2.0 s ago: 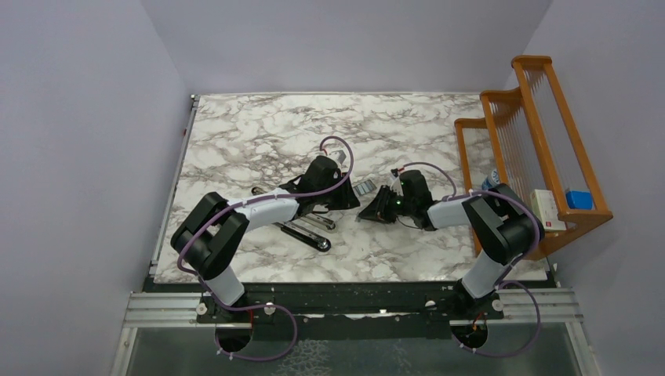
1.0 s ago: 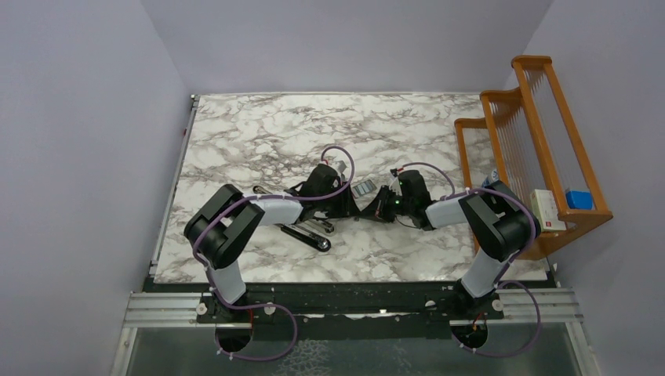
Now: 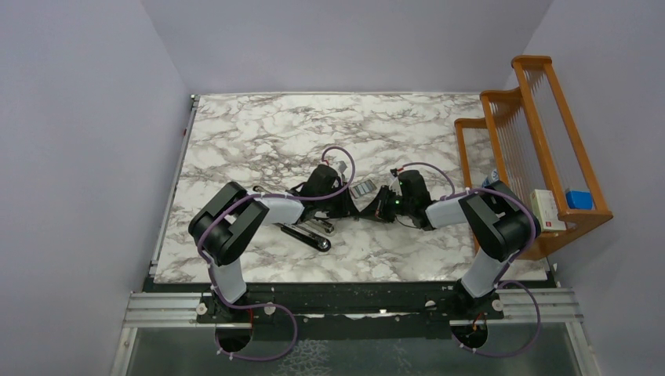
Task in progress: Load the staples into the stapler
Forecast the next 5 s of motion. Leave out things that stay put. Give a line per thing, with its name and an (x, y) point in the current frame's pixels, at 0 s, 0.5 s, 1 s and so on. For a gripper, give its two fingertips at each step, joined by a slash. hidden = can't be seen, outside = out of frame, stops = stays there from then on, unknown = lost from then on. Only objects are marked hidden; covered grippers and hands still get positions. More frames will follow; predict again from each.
robot's left gripper: (356, 214)/(359, 214) (357, 214)/(359, 214) (357, 214)/(359, 213) (353, 206)/(355, 206) (356, 194)/(358, 195) (357, 203)/(359, 204) (362, 214)/(363, 216) (360, 215)/(360, 218) (360, 219)/(361, 221) (361, 219)/(362, 223) (354, 185)/(359, 189)
robot's right gripper: (361, 216)/(361, 216) (361, 215)/(361, 216) (367, 215)/(369, 216) (393, 202)/(396, 203) (437, 127)/(445, 129) (454, 108)/(466, 111) (448, 113)/(460, 115) (439, 119)/(451, 120) (431, 122)/(443, 124) stops

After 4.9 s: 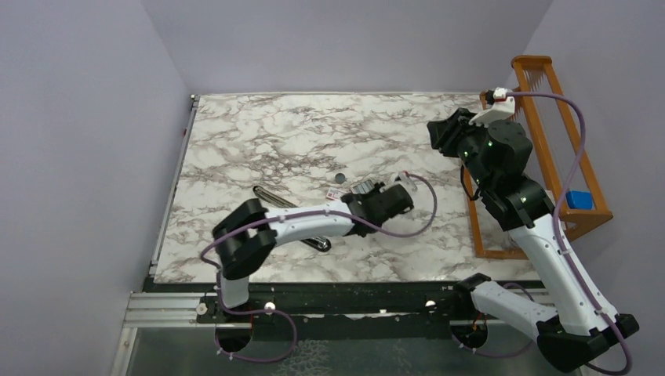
silver staple strip: hidden (356, 217) (356, 217) (356, 217) (356, 216) (355, 213) (355, 213) (356, 214) (365, 183) (375, 143) (375, 106)
robot's left gripper: (364, 201)/(367, 206) (331, 170)/(338, 173) (324, 172)/(331, 174) (323, 171)/(329, 173) (323, 170)/(329, 172) (323, 170)/(329, 172) (324, 171)/(329, 172) (324, 171)/(330, 172) (323, 170)/(331, 173) (321, 130)/(335, 133) (337, 102)/(345, 126)
robot's right gripper: (432, 122)/(443, 124) (391, 177)/(401, 180) (360, 218)/(369, 220) (360, 220)/(366, 223) (360, 215)/(365, 219) (360, 214)/(363, 216) (356, 209)/(362, 213) (359, 212)/(360, 213) (360, 210)/(360, 210) (377, 144)/(377, 144) (379, 102)/(379, 101)

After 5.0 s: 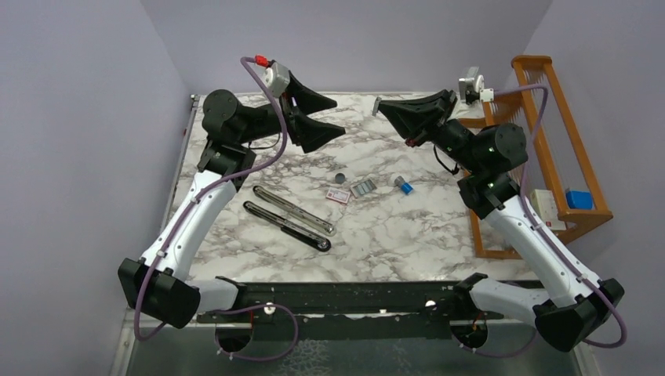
silver staple strip: (375, 106) (367, 134) (365, 143) (365, 146) (365, 148) (365, 148) (364, 148) hidden hidden hidden hidden
robot's left gripper: (338, 103)/(345, 127) (361, 133)/(363, 166) (365, 133)/(367, 160) (369, 142)/(369, 159) (369, 147)/(369, 155) (369, 148)/(369, 153) (369, 148)/(369, 153) (370, 157)/(371, 162) (366, 216)/(366, 220) (353, 237)/(352, 240) (354, 241)/(353, 244)
robot's right gripper: (379, 102)/(379, 102) (368, 131)/(368, 131) (364, 139)/(364, 139) (366, 141)/(366, 141) (366, 142)/(366, 142) (367, 143)/(367, 142) (381, 143)/(383, 135) (449, 93)/(457, 91) (467, 98)/(476, 98) (465, 103)/(475, 103) (458, 105)/(468, 105)

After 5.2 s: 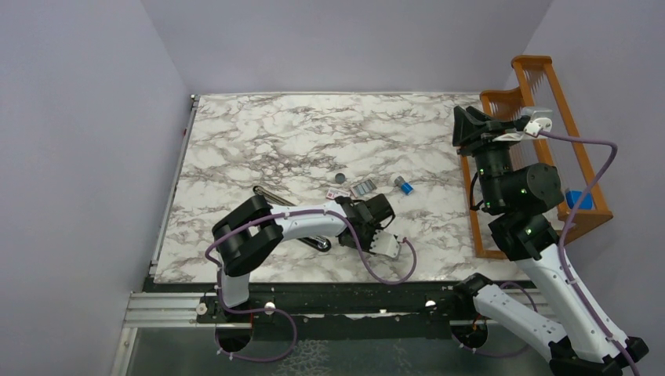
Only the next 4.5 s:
silver staple strip: (371, 185) hidden (371, 185) (371, 185) (371, 185) (371, 185) (371, 185) (371, 184) (369, 174) (362, 151)
robot's left gripper: (355, 237)/(352, 245) (361, 231)/(357, 244) (348, 143)/(361, 161) (305, 153)/(324, 160) (295, 150)/(316, 156) (295, 150)/(315, 156) (295, 150)/(315, 156) (295, 150)/(315, 156) (282, 138)/(305, 142) (306, 111)/(323, 125)
robot's right gripper: (458, 105)/(468, 105) (454, 105)/(464, 105) (412, 139)/(423, 138) (369, 162)/(377, 159) (364, 184)/(370, 181) (366, 187)/(372, 185) (367, 189)/(371, 187) (368, 187)/(368, 187) (366, 173)/(366, 173) (356, 152)/(356, 152)

